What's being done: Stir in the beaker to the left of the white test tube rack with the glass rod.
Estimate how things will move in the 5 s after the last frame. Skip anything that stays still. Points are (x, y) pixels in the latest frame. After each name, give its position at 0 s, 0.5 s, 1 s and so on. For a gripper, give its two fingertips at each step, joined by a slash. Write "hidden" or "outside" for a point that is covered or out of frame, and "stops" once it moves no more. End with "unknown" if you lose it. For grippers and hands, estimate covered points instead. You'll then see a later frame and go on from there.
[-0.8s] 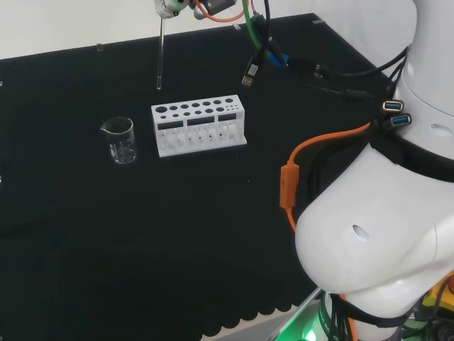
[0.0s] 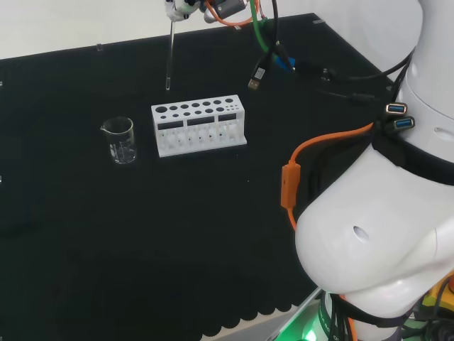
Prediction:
glass stirring rod: (171, 42) (159, 45) (147, 50) (138, 59) (129, 68) (122, 78) (120, 90) (118, 102) (113, 103) (113, 104) (128, 101)
robot gripper: (175, 18)/(171, 12) (163, 20)/(159, 13) (151, 22)/(147, 16) (141, 32)/(137, 25) (131, 41)/(127, 35) (123, 52)/(119, 45) (121, 65)/(116, 58) (118, 79)/(113, 71) (113, 81)/(108, 73) (112, 82)/(108, 74) (131, 79)/(127, 72)

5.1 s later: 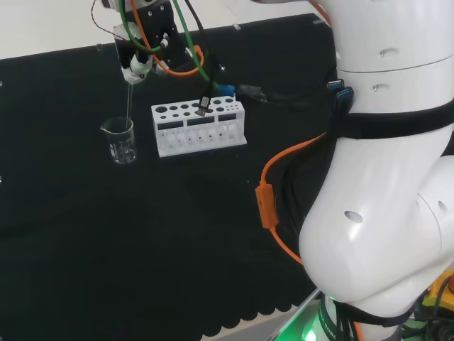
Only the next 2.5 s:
glass stirring rod: (130, 102) (129, 105) (109, 105) (106, 103) (110, 101) (119, 101)
robot gripper: (133, 80)/(129, 73) (131, 83)/(127, 76) (109, 89)/(104, 81) (105, 83)/(100, 76) (108, 80)/(104, 73) (118, 80)/(113, 72)

